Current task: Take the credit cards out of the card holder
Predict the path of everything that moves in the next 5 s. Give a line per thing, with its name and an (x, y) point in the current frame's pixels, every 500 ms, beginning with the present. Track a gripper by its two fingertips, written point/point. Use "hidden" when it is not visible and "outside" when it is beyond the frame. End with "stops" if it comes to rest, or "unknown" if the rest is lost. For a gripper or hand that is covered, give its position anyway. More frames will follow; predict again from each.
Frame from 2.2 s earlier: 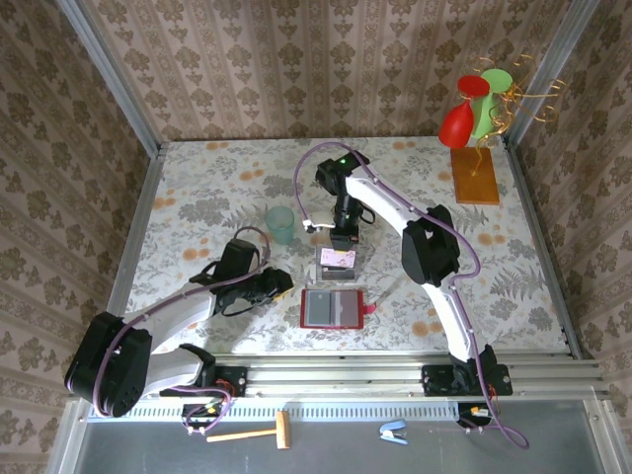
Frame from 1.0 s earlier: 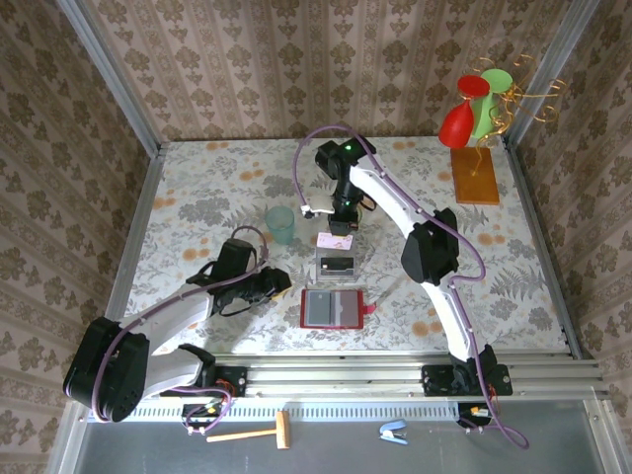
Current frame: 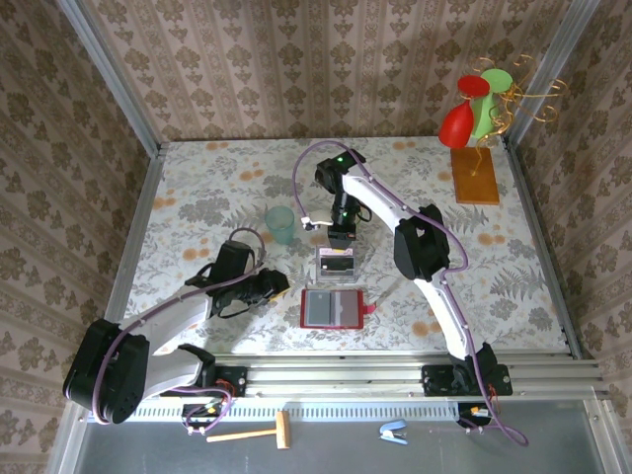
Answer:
robot's left gripper: (287, 288)/(292, 284) (287, 288)/(292, 284) (289, 288)/(294, 284) (298, 293)/(304, 289) (308, 296)/(313, 293) (307, 302)/(311, 300) (306, 306)/(308, 305) stops
robot's right gripper: (335, 253)/(335, 252) (339, 250)/(339, 246) (339, 249)/(341, 244) (329, 270)/(334, 266) (330, 279)/(335, 278) (331, 291)/(336, 291) (327, 292)/(332, 292) (324, 303)/(329, 305) (318, 307)/(324, 308) (321, 309)/(327, 311) (323, 309)/(329, 310)

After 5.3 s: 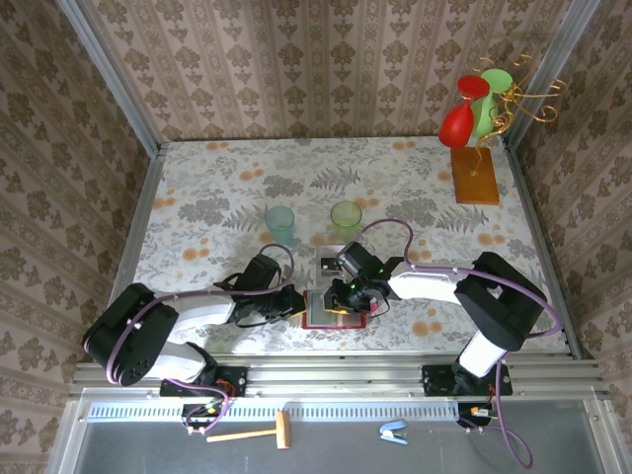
robot's left gripper: (308, 308)/(310, 307) (308, 308)/(310, 307) (308, 301)/(313, 298) (318, 302)/(326, 298) (322, 304)/(329, 300) (327, 301)/(334, 297) (340, 293)/(349, 289) (357, 299)/(369, 294) (360, 298)/(372, 292) (344, 298)/(355, 292) (325, 303)/(333, 299)
robot's right gripper: (325, 309)/(331, 310) (329, 309)/(335, 310) (330, 309)/(336, 311) (331, 309)/(336, 311) (331, 309)/(336, 310) (337, 304)/(343, 306) (358, 287)/(364, 290) (369, 288)/(375, 290) (369, 293)/(376, 295) (357, 300)/(363, 302) (335, 305)/(340, 307)

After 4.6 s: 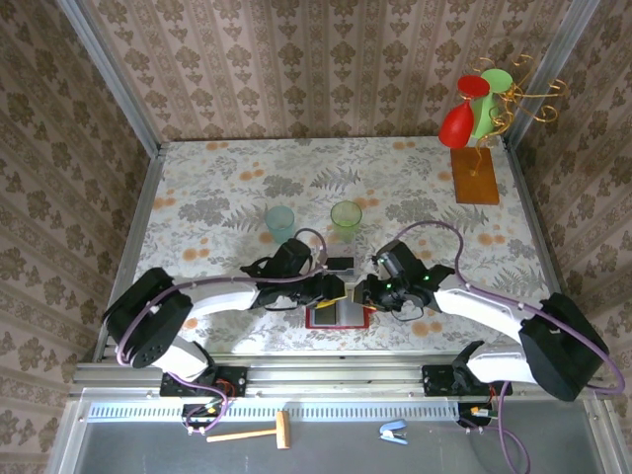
robot's left gripper: (339, 299)/(350, 293) (324, 304)/(331, 300) (319, 308)/(325, 304) (318, 307)/(325, 304) (318, 306)/(324, 302) (314, 310)/(318, 308) (314, 310)/(318, 308) (314, 310)/(317, 309) (313, 311)/(317, 309) (307, 312)/(311, 310) (304, 303)/(308, 300)
robot's right gripper: (352, 301)/(358, 303) (333, 307)/(338, 308) (329, 308)/(334, 309) (329, 307)/(334, 309) (333, 308)/(338, 309) (330, 304)/(335, 305) (328, 303)/(334, 305) (331, 306)/(337, 307) (334, 305)/(340, 306) (333, 304)/(340, 305) (327, 301)/(333, 302)

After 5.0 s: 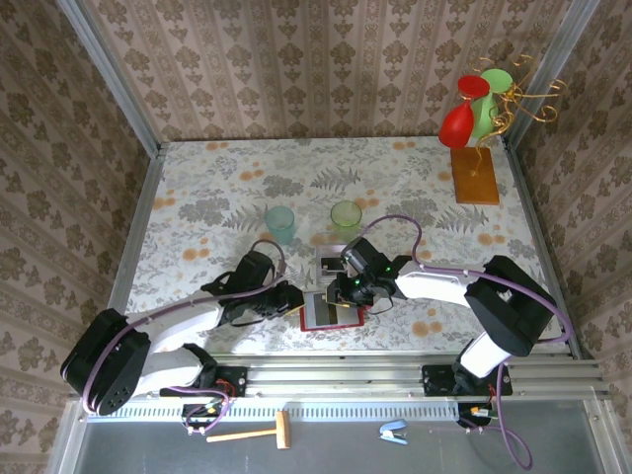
black credit card: (325, 309) (325, 309) (325, 309) (325, 309) (325, 309) (326, 309) (331, 308) (336, 308) (342, 305) (348, 295) (350, 282)
robot's left gripper: (304, 302)/(308, 300) (313, 306)/(317, 304) (315, 304)/(319, 302) (318, 307)/(322, 305) (316, 310)/(319, 309) (317, 310)/(319, 309) (317, 310)/(319, 309) (316, 310)/(319, 309) (314, 311)/(318, 309) (314, 300)/(318, 298) (303, 295)/(308, 292)
robot's right gripper: (327, 301)/(333, 302) (337, 305)/(343, 306) (339, 310)/(345, 312) (335, 305)/(341, 307) (330, 300)/(335, 302) (330, 304)/(334, 306) (331, 305)/(333, 306) (339, 304)/(341, 305) (350, 303)/(351, 303) (352, 289)/(352, 289) (353, 276)/(353, 276)

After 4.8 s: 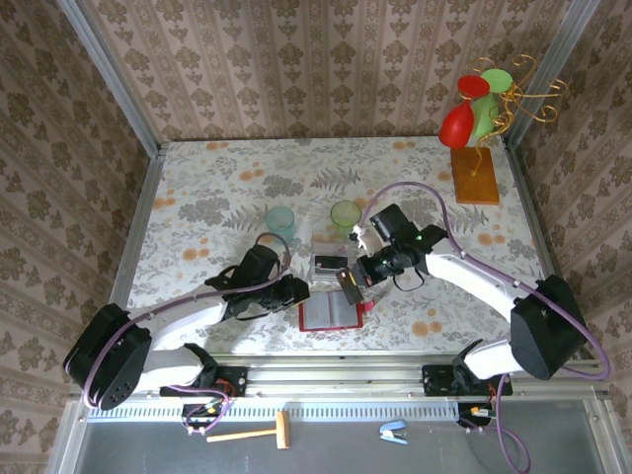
black credit card: (350, 286) (351, 276) (342, 263) (335, 258) (333, 260) stops
robot's left gripper: (309, 295)/(313, 293) (298, 289)/(302, 286) (284, 280)/(288, 277) (277, 276)/(281, 272) (273, 278)/(277, 274) (271, 282)/(275, 277) (272, 282)/(276, 278) (280, 282)/(285, 278) (300, 289)/(305, 285) (307, 298)/(312, 296) (306, 309)/(309, 307)
robot's right gripper: (351, 279)/(351, 279) (347, 271)/(347, 271) (336, 258)/(336, 258) (329, 250)/(329, 250) (327, 254)/(327, 254) (326, 262)/(326, 262) (329, 270)/(329, 266) (331, 263)/(332, 256) (325, 275)/(330, 270) (325, 282)/(330, 281) (316, 284)/(321, 284)

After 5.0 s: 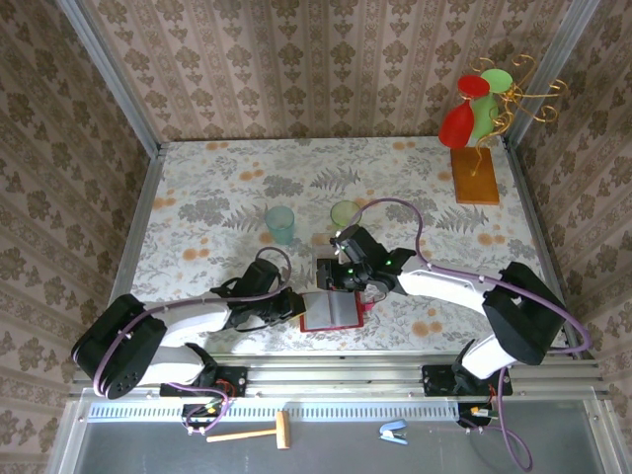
robot's left gripper: (306, 309)/(309, 307) (304, 308)/(306, 306) (304, 308)/(305, 308) (303, 307)/(304, 306) (302, 308)/(303, 307) (302, 308)/(303, 307) (300, 308)/(303, 306) (308, 303)/(314, 299) (310, 306)/(316, 302) (313, 305)/(317, 302) (319, 298)/(325, 295)
robot's right gripper: (316, 284)/(321, 284) (314, 288)/(319, 289) (313, 291)/(318, 292) (315, 304)/(321, 306) (314, 307)/(322, 310) (319, 309)/(327, 311) (319, 309)/(328, 312) (319, 309)/(327, 311) (319, 308)/(327, 311) (318, 307)/(325, 310) (324, 307)/(332, 310)

